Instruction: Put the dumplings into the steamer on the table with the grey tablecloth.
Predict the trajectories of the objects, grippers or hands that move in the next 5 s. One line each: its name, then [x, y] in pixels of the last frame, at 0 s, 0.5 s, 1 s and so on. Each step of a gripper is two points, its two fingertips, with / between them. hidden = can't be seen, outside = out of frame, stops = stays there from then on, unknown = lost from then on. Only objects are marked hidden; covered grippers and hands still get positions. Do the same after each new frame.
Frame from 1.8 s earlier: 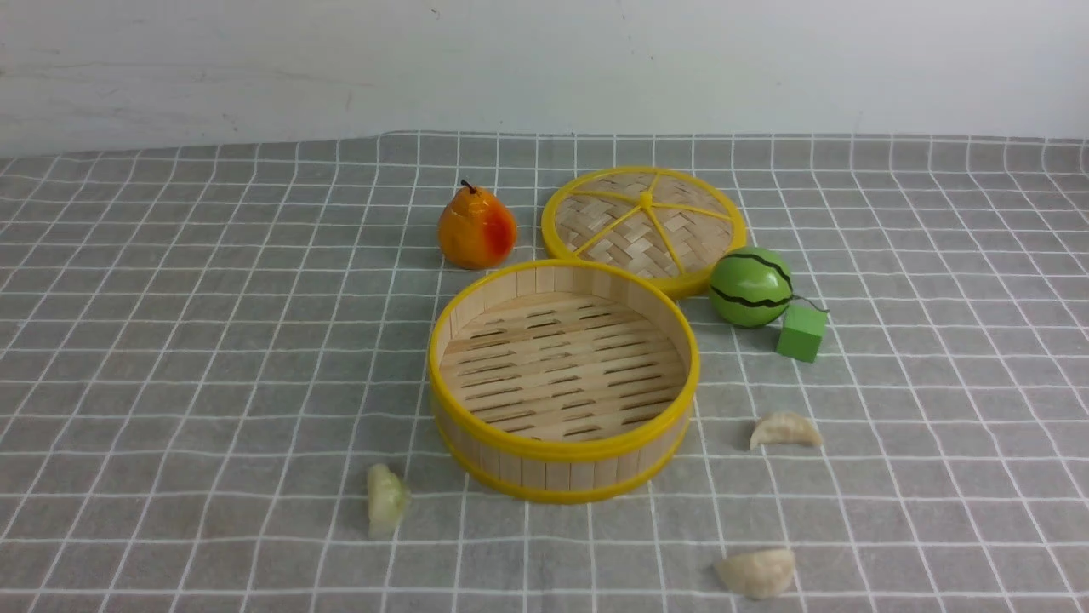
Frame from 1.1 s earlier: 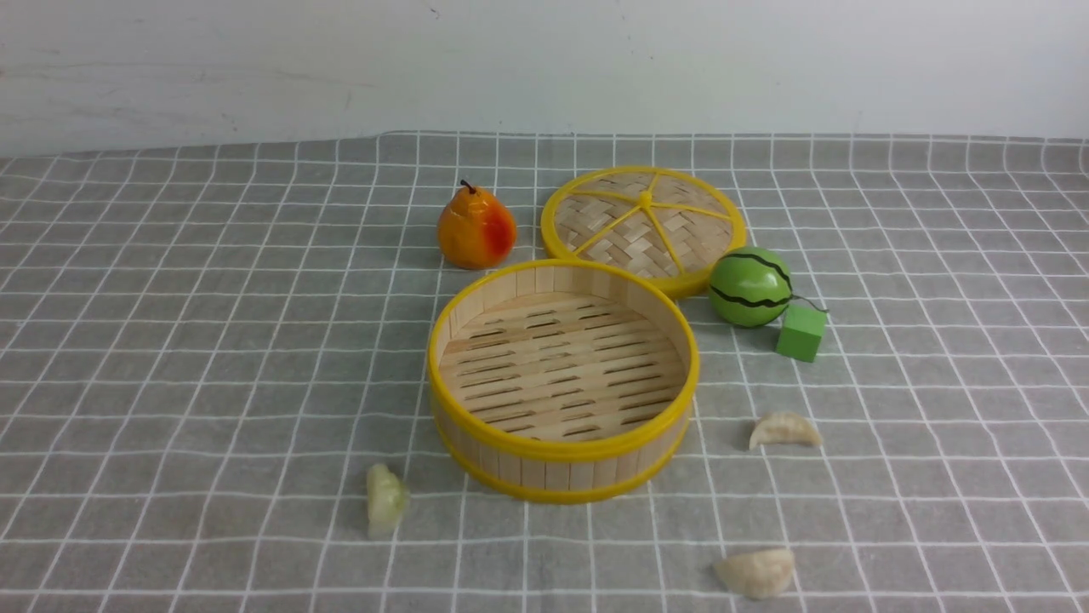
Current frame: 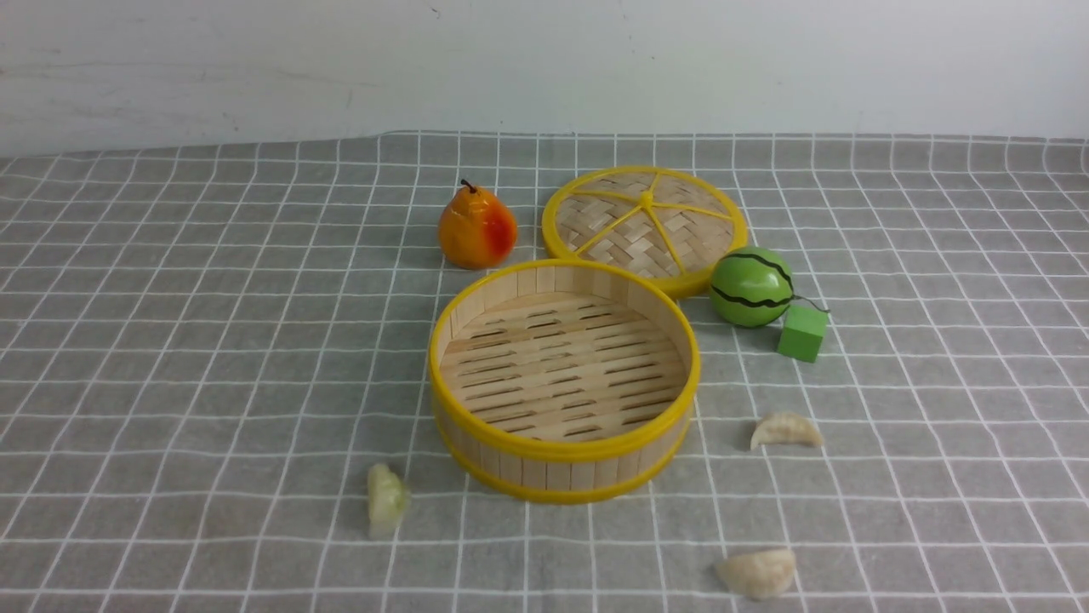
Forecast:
pale green dumpling: [386, 499] [386, 499] [386, 499] [386, 499] [386, 499] [386, 499] [390, 482] [399, 440] [408, 398] [484, 353] [559, 344]
robot's left gripper: outside outside outside/[55, 608] [54, 590]/[33, 558] [167, 514]/[167, 514] [227, 522]/[263, 526] [338, 488]/[431, 486] [366, 508]/[429, 506] [382, 499]/[415, 498] [485, 299]/[518, 301] [544, 356]/[573, 358]
robot's right gripper: outside outside outside outside outside outside [913, 604]/[914, 603] outside outside [907, 597]/[911, 593] [907, 599]/[911, 594]

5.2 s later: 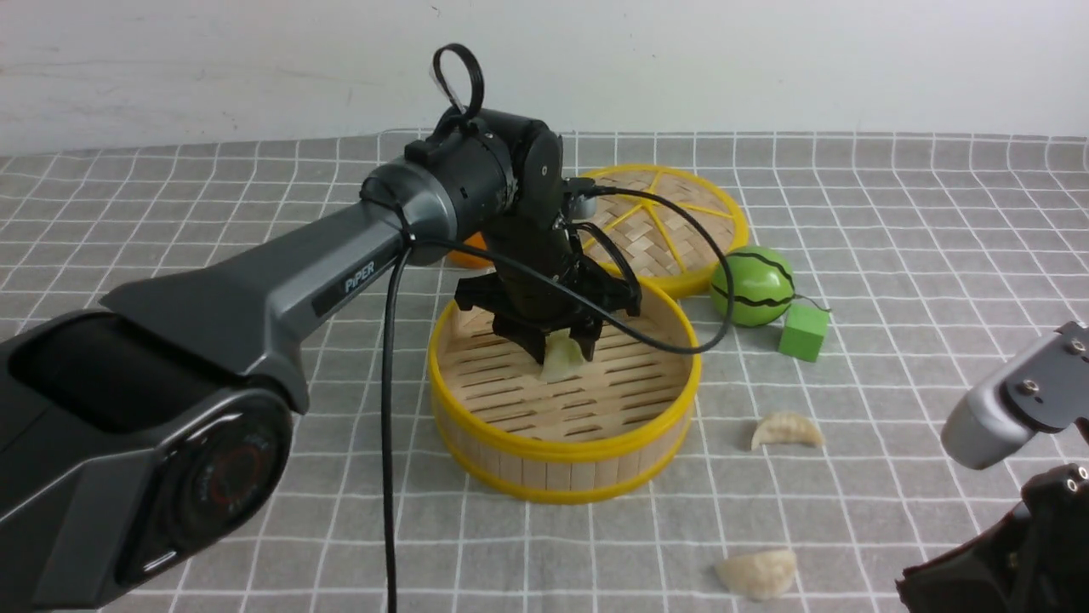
robot's left gripper: [545, 351]/[590, 353] [498, 188]/[580, 198] [524, 508]/[589, 578] [577, 609]/outside outside [571, 484]/[594, 505] [495, 329]/[520, 335] [484, 357]/[522, 366] [437, 136]/[489, 143] [250, 340]/[250, 340] [148, 588]/[148, 588]
robot's right gripper: [906, 599]/[912, 594] [906, 599]/[912, 593] outside/[967, 607] outside outside outside/[1006, 604] [983, 583]/[994, 570] [991, 601]/[1003, 589] [932, 472]/[943, 461] [766, 555]/[771, 535] [750, 603]/[754, 523]

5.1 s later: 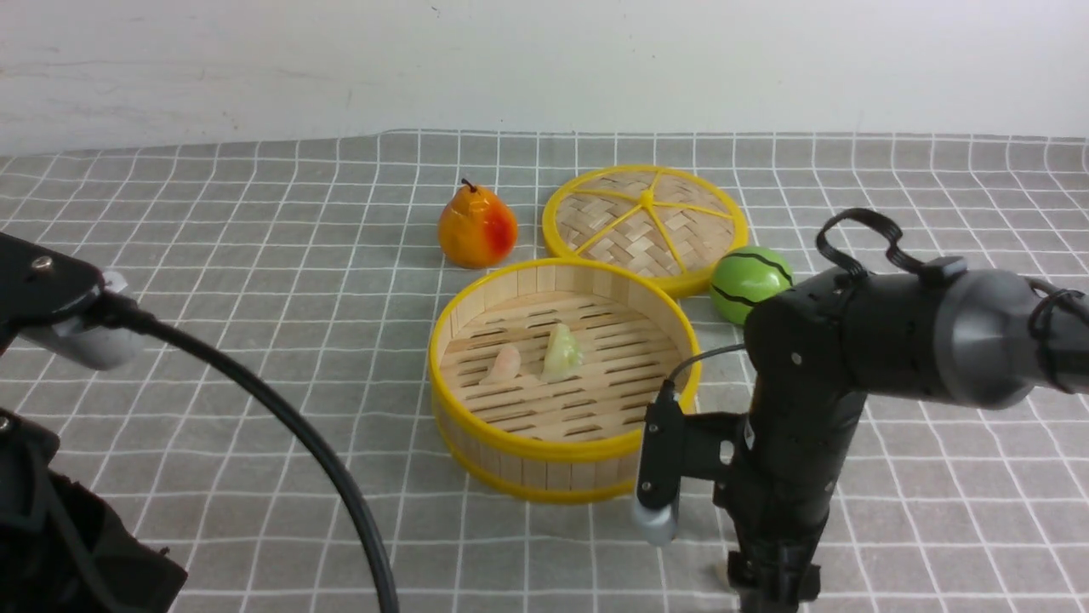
plump white dumpling: [757, 572] [695, 519] [632, 467] [570, 414] stops
white crescent dumpling: hidden hidden hidden [786, 431] [786, 432] [785, 433] [771, 429] [702, 400] [633, 372] [615, 365] [614, 364]
robot's left gripper: [153, 586]/[154, 586] [164, 588]/[164, 588] [182, 581]/[183, 581] [184, 583]/[184, 583] [179, 590]/[179, 590] [180, 600]/[180, 600] [176, 609]/[176, 609] [179, 603]/[180, 604] outside outside outside
robot's right gripper: outside/[752, 541] [728, 525]/[736, 494] [547, 352]/[572, 339] [536, 410]/[574, 391] [687, 323]/[740, 281] [786, 440]/[819, 402] [769, 439]/[780, 423] [693, 301]/[710, 288] [601, 367]/[620, 357] [629, 295]/[669, 278] [743, 225]/[743, 225]

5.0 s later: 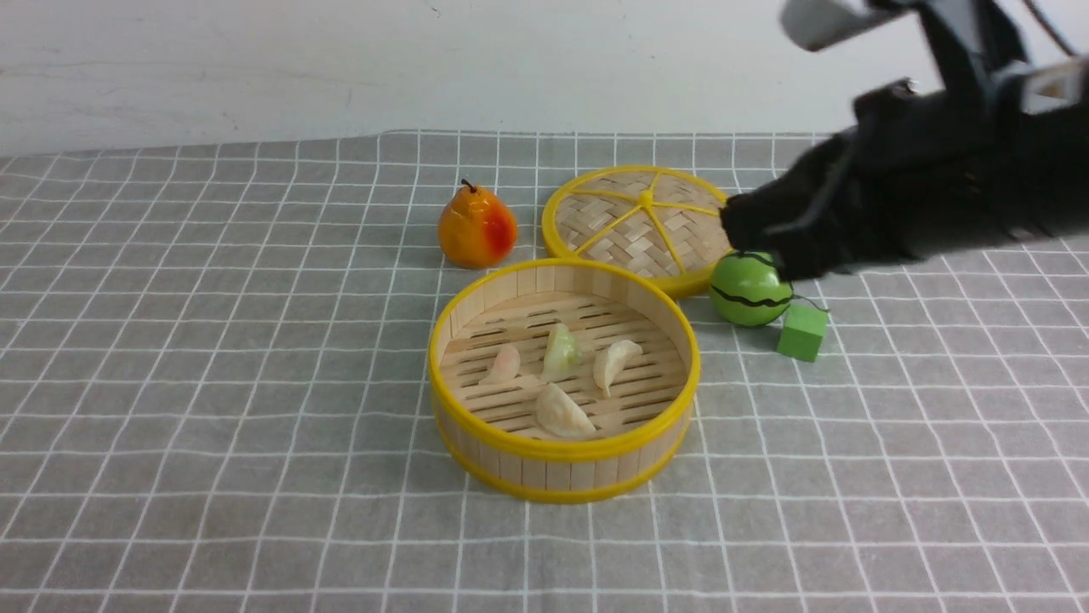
robot's right gripper: [729, 219]/[729, 219] [934, 330]/[935, 329] [948, 423]/[949, 420] outside outside outside stops

